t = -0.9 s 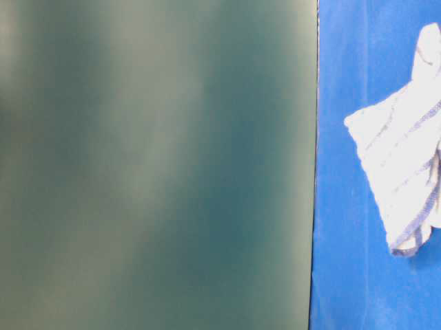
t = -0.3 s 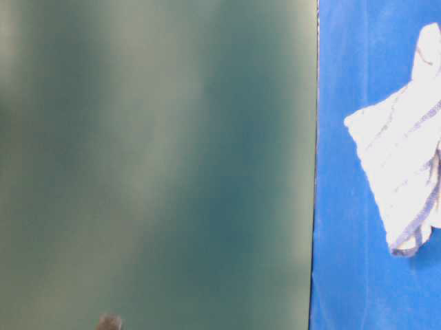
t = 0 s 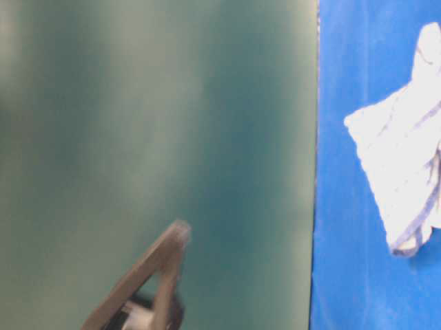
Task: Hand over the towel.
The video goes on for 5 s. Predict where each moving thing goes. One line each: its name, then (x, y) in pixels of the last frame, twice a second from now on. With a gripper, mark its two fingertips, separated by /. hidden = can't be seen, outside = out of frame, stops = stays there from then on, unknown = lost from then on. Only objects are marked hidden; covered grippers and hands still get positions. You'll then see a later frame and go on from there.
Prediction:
white towel with blue stripes: (407, 153) (407, 153) (411, 151) (361, 133) (147, 153) (96, 179) (95, 186) (91, 198) (87, 207) (88, 204) (91, 182)
left gripper: (179, 223)/(186, 230) (380, 122)/(371, 127) (440, 124)/(440, 122) (337, 120)/(332, 124) (101, 152)/(104, 157) (20, 183)/(27, 186) (20, 182)/(27, 186) (22, 181)/(29, 185) (24, 182)/(33, 189) (25, 184)/(42, 199) (23, 221)/(38, 234)
right gripper: outside outside outside outside outside outside (84, 129)/(102, 132) (94, 187)/(106, 181) (110, 246)/(114, 232) (122, 242)/(125, 230) (126, 218)/(129, 208)

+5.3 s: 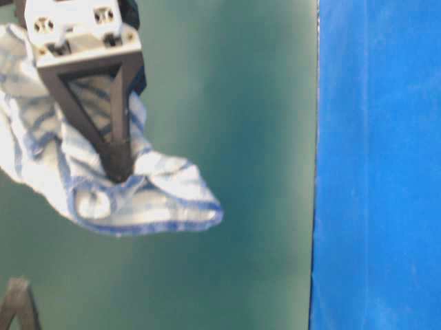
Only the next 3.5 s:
white towel with blue stripes: (93, 146) (189, 153) (365, 193) (369, 201) (397, 226) (415, 239) stops
left gripper: (17, 279)/(24, 283) (18, 289)/(27, 291) (25, 288)/(33, 289) (28, 288)/(37, 289) (35, 286)/(43, 287) outside outside outside
right gripper: (119, 181)/(123, 173) (245, 172)/(245, 166) (439, 169)/(439, 167) (439, 168)/(430, 165) (258, 147)/(255, 143) outside outside outside

